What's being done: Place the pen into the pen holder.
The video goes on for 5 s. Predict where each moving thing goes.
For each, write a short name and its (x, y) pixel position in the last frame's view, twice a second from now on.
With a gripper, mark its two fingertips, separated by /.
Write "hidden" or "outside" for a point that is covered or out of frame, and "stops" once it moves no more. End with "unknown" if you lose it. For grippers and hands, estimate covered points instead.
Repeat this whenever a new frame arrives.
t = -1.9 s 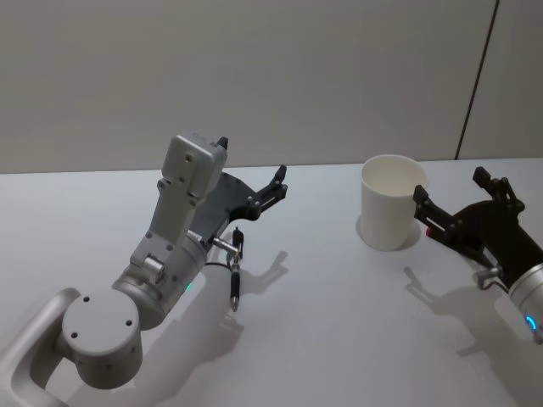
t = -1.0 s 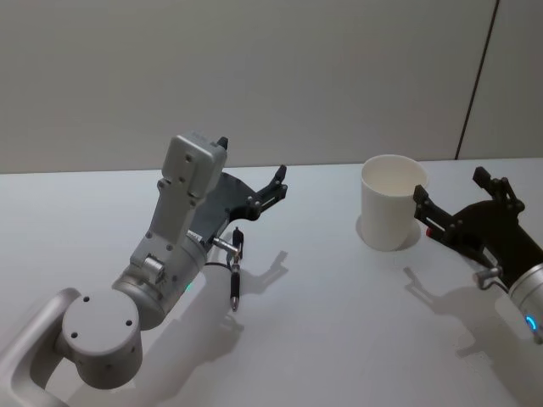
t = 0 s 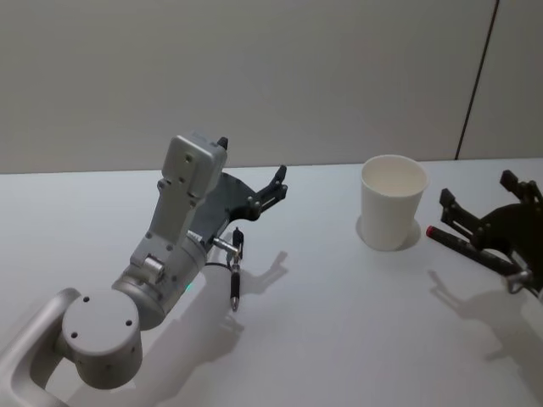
robot's right gripper: (445, 192)/(504, 173) (481, 196)/(541, 178) (504, 199)/outside (492, 210)/outside (473, 225)/(526, 209) (470, 240)/(521, 223) (463, 247)/(511, 228) (449, 256)/(496, 237) (443, 261)/(488, 243) (441, 262)/(487, 243) (442, 254)/(489, 233)

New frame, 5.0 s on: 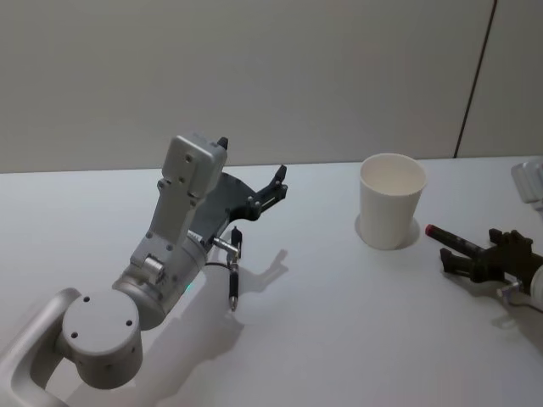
black marker with red ends: (480, 254) (484, 255) (484, 257) (481, 256) (481, 256) (481, 256) (479, 257) (475, 246) (475, 214) (478, 173) (464, 147)
robot's right gripper: (442, 254)/(489, 233) (444, 250)/(492, 230) (451, 253)/(500, 233) (451, 257)/(499, 238) (450, 257)/(496, 239) (459, 254)/(485, 244) (469, 251)/(478, 248) (466, 245)/(475, 242) (462, 211)/(471, 207) (468, 166)/(478, 162) (476, 115)/(487, 111)

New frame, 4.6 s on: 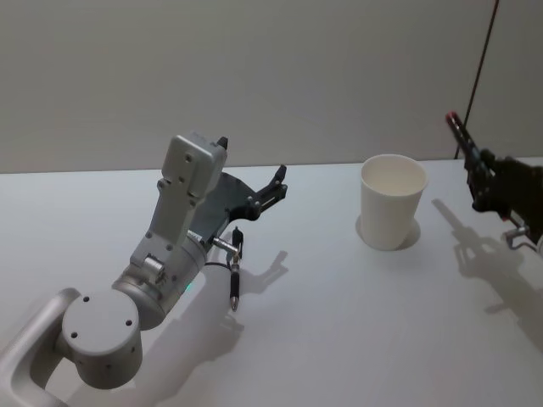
black marker with red ends: (478, 165) (461, 142) (443, 119) (426, 96) (404, 106) (382, 116) (379, 142) (377, 168) (375, 183) stops
robot's right gripper: (470, 155)/(480, 151) (475, 105)/(487, 101) (448, 84)/(459, 79) (414, 90)/(424, 85) (387, 97)/(397, 92) (374, 108)/(383, 103) (362, 115)/(384, 103) (350, 123)/(394, 98) (361, 112)/(411, 88) (374, 111)/(426, 89) (391, 135)/(445, 114)

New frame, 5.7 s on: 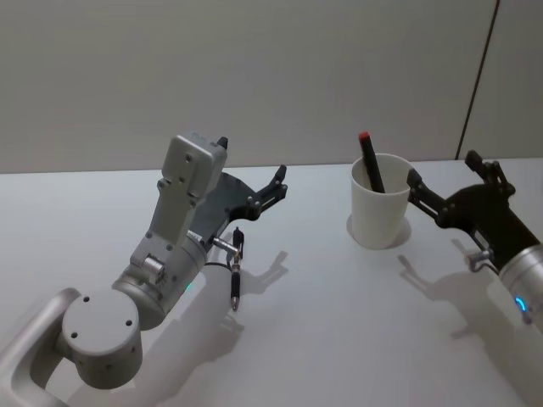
robot's left gripper: (225, 143)/(280, 171) (225, 143)/(280, 171) (225, 143)/(280, 171) (226, 151)/(279, 178) (214, 175)/(267, 198) (207, 206)/(260, 227) (210, 227)/(262, 245) (213, 239)/(265, 255) (213, 250)/(264, 263) (210, 256)/(262, 266) (211, 257)/(262, 269)
robot's right gripper: (412, 173)/(468, 155) (418, 188)/(475, 170) stops

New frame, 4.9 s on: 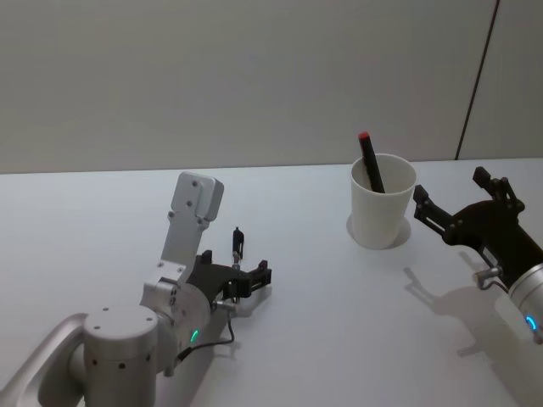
black and silver ballpoint pen: (237, 269) (237, 269) (237, 269) (237, 269) (239, 267) (241, 262) (242, 228) (239, 190) (255, 175) (295, 185) (322, 193)
robot's left gripper: (210, 257)/(262, 269) (212, 259)/(264, 272) (215, 261)/(261, 273) (226, 264)/(249, 270) (233, 267)/(241, 269) (234, 265)/(242, 267) (235, 233)/(243, 235) (230, 196)/(238, 198) (246, 181)/(253, 184) (288, 194)/(295, 198) (316, 202)/(323, 208)

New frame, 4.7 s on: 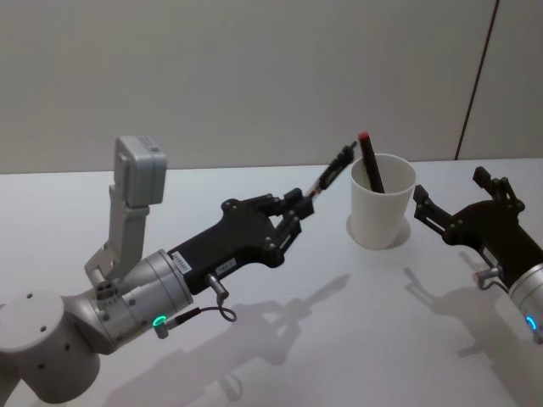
black and silver ballpoint pen: (313, 192) (327, 194) (339, 196) stops
robot's left gripper: (303, 199)/(310, 204) (321, 203)/(327, 209) (326, 204)/(332, 211) stops
robot's right gripper: (417, 188)/(475, 170) (417, 188)/(475, 170) (407, 189)/(463, 168) (395, 197)/(446, 175) (393, 196)/(434, 182) (396, 179)/(432, 181) (370, 179)/(404, 185) (356, 181)/(391, 187) (342, 175)/(377, 183) (333, 169)/(368, 179) (330, 167)/(361, 177)

